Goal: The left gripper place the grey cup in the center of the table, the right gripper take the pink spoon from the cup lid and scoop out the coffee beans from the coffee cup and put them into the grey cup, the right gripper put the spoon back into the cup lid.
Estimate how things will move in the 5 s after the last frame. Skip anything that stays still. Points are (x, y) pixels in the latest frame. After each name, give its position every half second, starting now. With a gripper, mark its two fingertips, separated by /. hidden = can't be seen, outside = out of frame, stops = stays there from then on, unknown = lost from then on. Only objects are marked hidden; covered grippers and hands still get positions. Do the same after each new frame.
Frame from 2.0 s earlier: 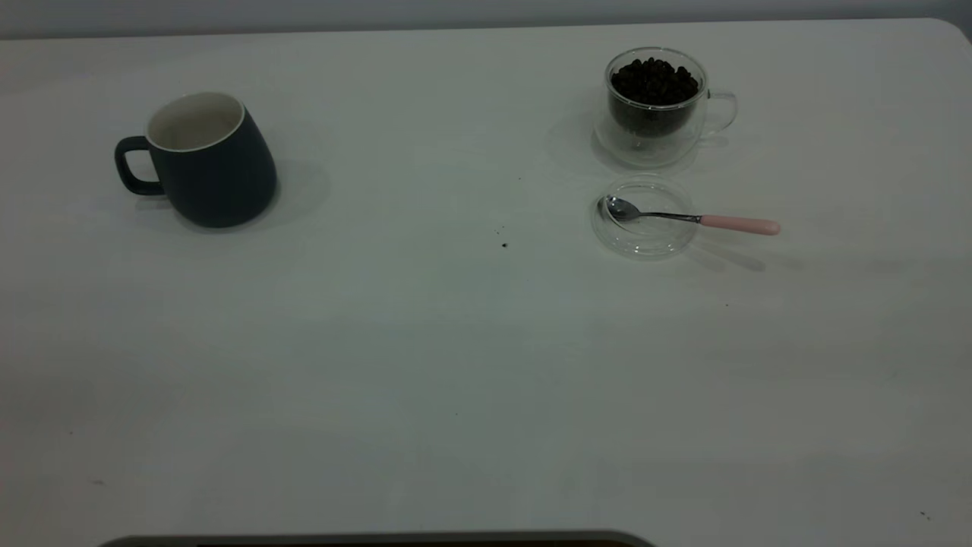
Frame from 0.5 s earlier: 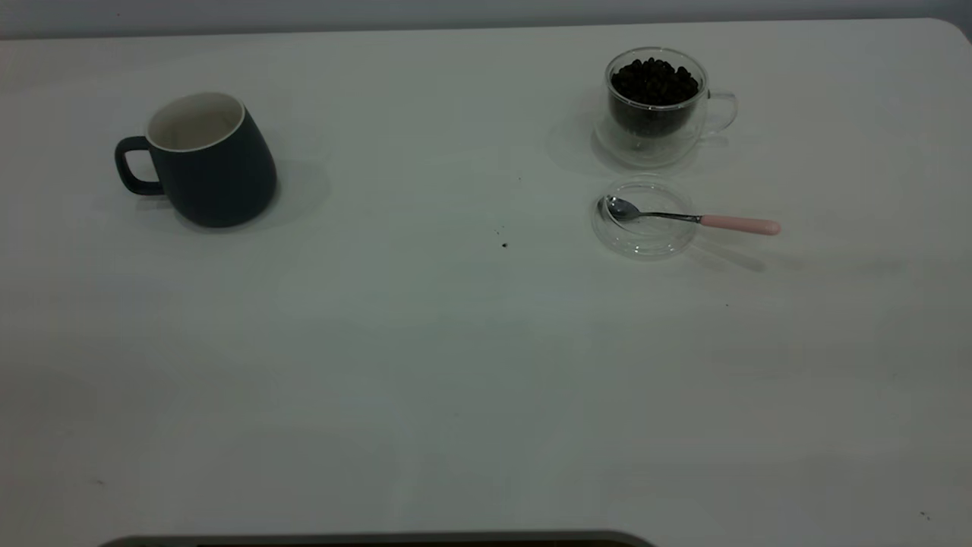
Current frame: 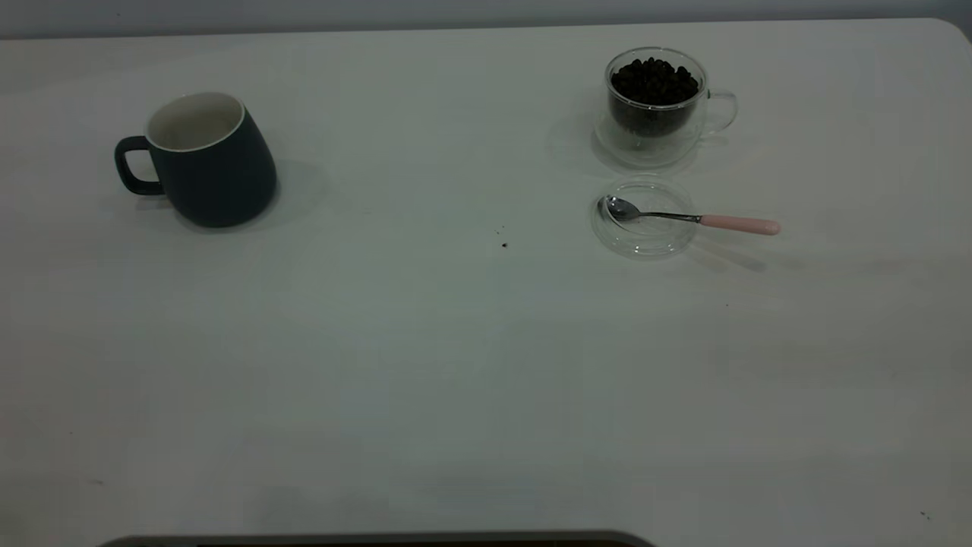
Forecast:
dark grey mug: (204, 160) (204, 160) (204, 160) (204, 160) (208, 160) (281, 155) (407, 155) stops
robot's left gripper: outside outside outside (32, 104)/(39, 158) (140, 118)/(135, 172) (222, 107)/(218, 163) (371, 107)/(367, 167) (310, 35)/(323, 97) outside outside outside

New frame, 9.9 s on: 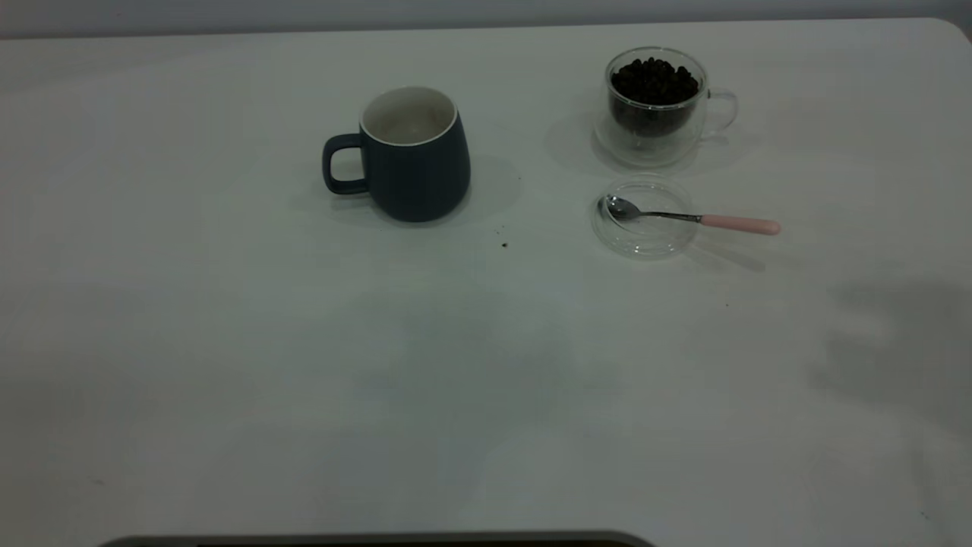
pink-handled spoon: (691, 217) (691, 217) (691, 217) (691, 217) (691, 217) (691, 217) (690, 217) (686, 211) (691, 202) (701, 183) (730, 106)
robot's right gripper: outside outside (884, 56)/(921, 114) (836, 180)/(867, 233) (797, 218)/(824, 265) (778, 208)/(801, 253) (730, 200)/(752, 241) (719, 193)/(737, 230) (750, 193)/(756, 207) (765, 188)/(768, 198) (805, 80)/(808, 90)

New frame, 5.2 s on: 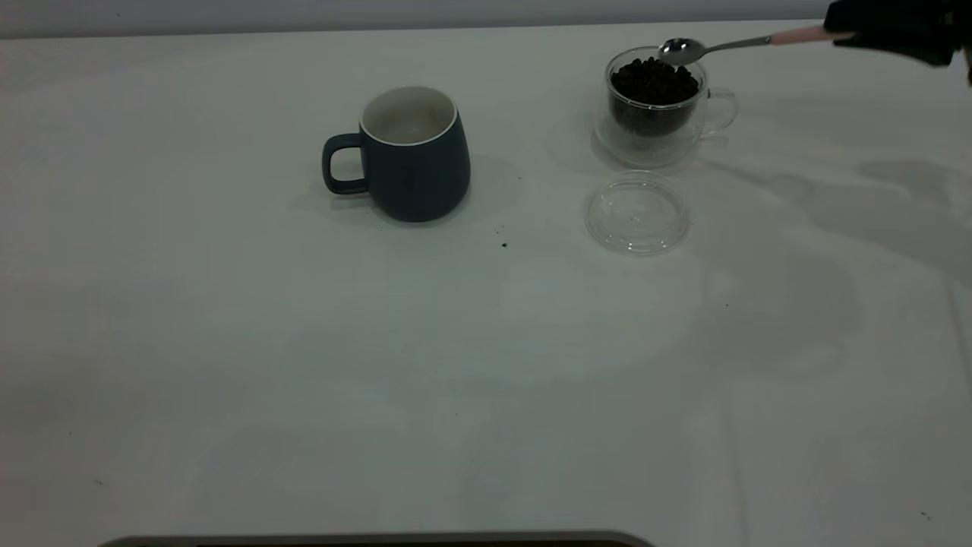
pink-handled spoon: (752, 43) (760, 46) (735, 57) (720, 68) (720, 75) (720, 72) (725, 54) (722, 25) (714, 20) (647, 22) (542, 42)
robot's right gripper: (831, 26)/(835, 36) (827, 21)/(833, 27) (791, 37)/(799, 41) (773, 56)/(780, 62) (783, 62)/(788, 70) (785, 63)/(789, 74) (800, 51)/(802, 63) (796, 20)/(796, 33) (796, 17)/(796, 31) (721, 17)/(722, 31) (601, 28)/(603, 42)

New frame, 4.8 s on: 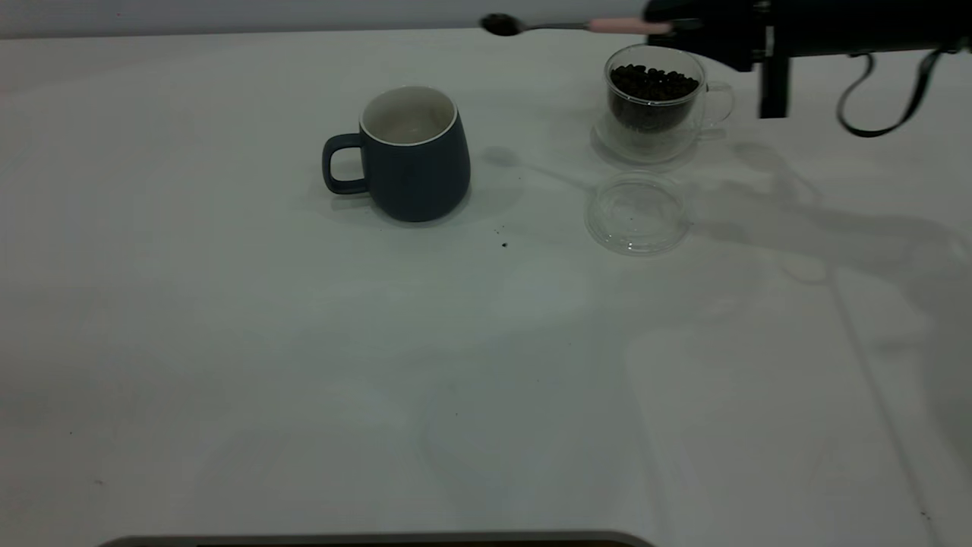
pink-handled spoon: (574, 26) (496, 66) (493, 87) (519, 43) (570, 53) (626, 118) (681, 183) (694, 214) (679, 219) stops
robot's right gripper: (648, 19)/(649, 33) (566, 53)/(570, 66) (565, 86)/(571, 92) (566, 42)/(571, 48) (763, 63)/(764, 77) (783, 192)/(785, 205) (772, 213)/(774, 224) (765, 213)/(767, 224) (747, 221)/(749, 232) (736, 230)/(738, 241) (735, 222)/(740, 248)

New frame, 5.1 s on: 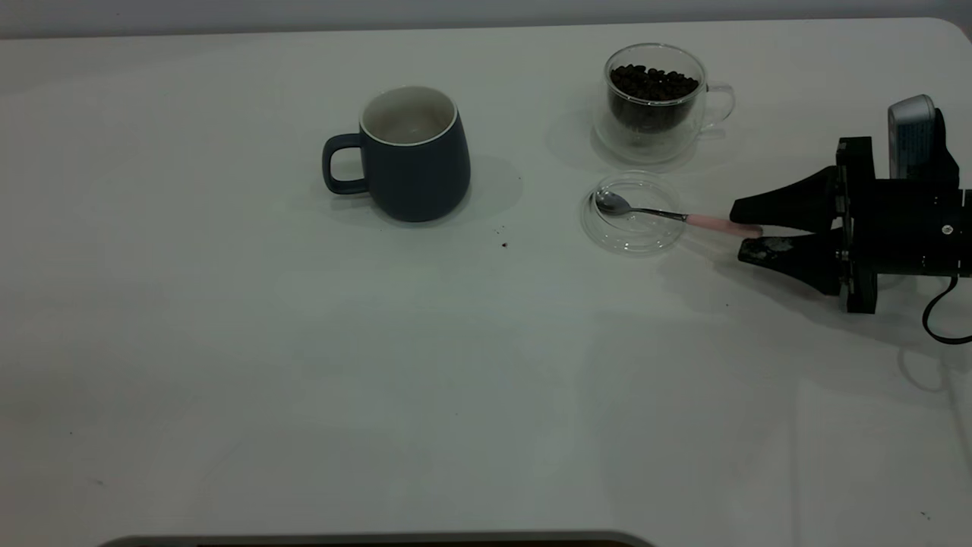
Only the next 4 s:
robot's right gripper: (734, 215)/(741, 254) (785, 190)/(796, 242) (945, 135)/outside outside outside outside outside outside outside

